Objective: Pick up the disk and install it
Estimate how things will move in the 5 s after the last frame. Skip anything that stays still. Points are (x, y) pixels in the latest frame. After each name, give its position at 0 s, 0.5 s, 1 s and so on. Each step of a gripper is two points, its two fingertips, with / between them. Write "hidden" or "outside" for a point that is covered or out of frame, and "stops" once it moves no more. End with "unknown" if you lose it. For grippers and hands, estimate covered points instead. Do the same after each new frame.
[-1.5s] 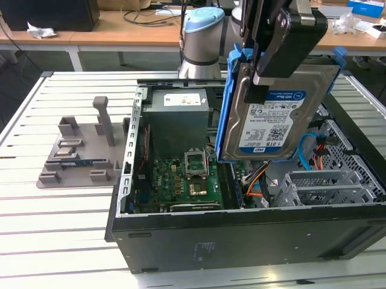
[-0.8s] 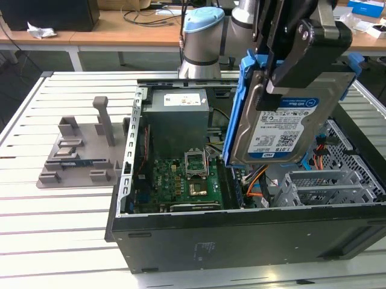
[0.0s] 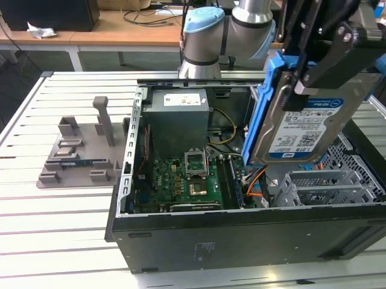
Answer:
hard drive in blue caddy: (311, 112) (322, 114) (332, 116) (342, 117) (353, 119) (357, 120) (358, 120) (358, 120) (358, 120) (356, 125) (352, 133)
gripper: (280, 93)/(287, 108) (298, 92)/(306, 108) (316, 92)/(325, 106) (331, 93)/(341, 108) (336, 101)/(347, 116) (341, 104)/(352, 119) (341, 104)/(352, 119) (341, 104)/(352, 119) (341, 104)/(352, 119) (342, 104)/(352, 119) (341, 108)/(351, 122)

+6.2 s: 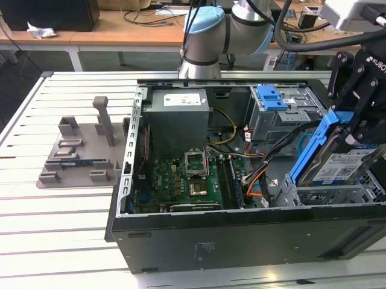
hard drive in blue caddy: (343, 152) (341, 155) (339, 158) (337, 163) (335, 165) (328, 174) (318, 187) stops
gripper: (327, 135)/(335, 149) (324, 139)/(332, 154) (323, 142)/(331, 156) (320, 146)/(327, 161) (318, 149)/(326, 163) (317, 150)/(325, 165) (316, 148)/(326, 167) (316, 148)/(326, 167) (319, 154)/(322, 162) (320, 158)/(321, 158) (321, 158)/(321, 158)

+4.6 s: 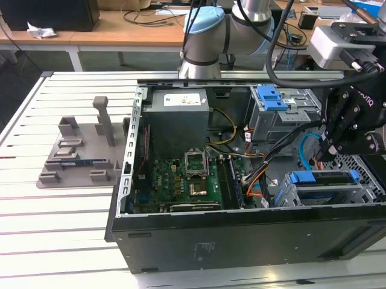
gripper: (320, 158)/(321, 158) (323, 157)/(323, 158) (336, 156)/(336, 157) (343, 157)/(343, 157) (345, 157)/(346, 158) (345, 157)/(346, 158) (346, 157)/(346, 158) (343, 153)/(349, 162) (342, 150)/(350, 163) (341, 142)/(348, 155) (336, 138)/(344, 149)

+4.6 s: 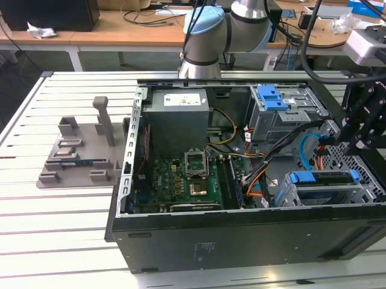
black power connector with red and orange wires: (330, 141) (330, 141) (330, 141) (330, 141) (331, 143) (331, 145) (332, 147) (333, 149) (334, 153) (335, 157) (336, 162)
gripper: (340, 141)/(348, 153) (334, 136)/(341, 147) (327, 131)/(333, 141) (325, 134)/(331, 144) (325, 134)/(331, 144) (327, 138)/(328, 140) (329, 141)/(331, 144) (332, 146)/(334, 149) (333, 150)/(335, 153) (334, 154)/(336, 157) (335, 159)/(337, 162)

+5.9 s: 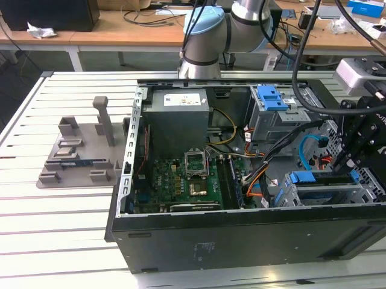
gripper: (337, 167)/(339, 170) (336, 167)/(338, 170) (335, 167)/(336, 170) (334, 168)/(336, 172) (333, 169)/(335, 173) (332, 168)/(336, 175) (338, 161)/(342, 168) (342, 155)/(346, 162) (348, 152)/(348, 153) (352, 147)/(352, 148) (352, 147)/(352, 147)

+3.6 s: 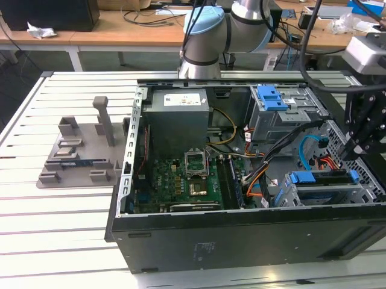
gripper: (343, 154)/(347, 160) (349, 151)/(349, 152) (352, 147)/(352, 147) (352, 147)/(352, 147) (352, 147)/(352, 147) (352, 147)/(353, 147) (349, 141)/(356, 151) (344, 138)/(351, 148) (334, 141)/(341, 150) (328, 138)/(334, 147) (322, 140)/(328, 149)

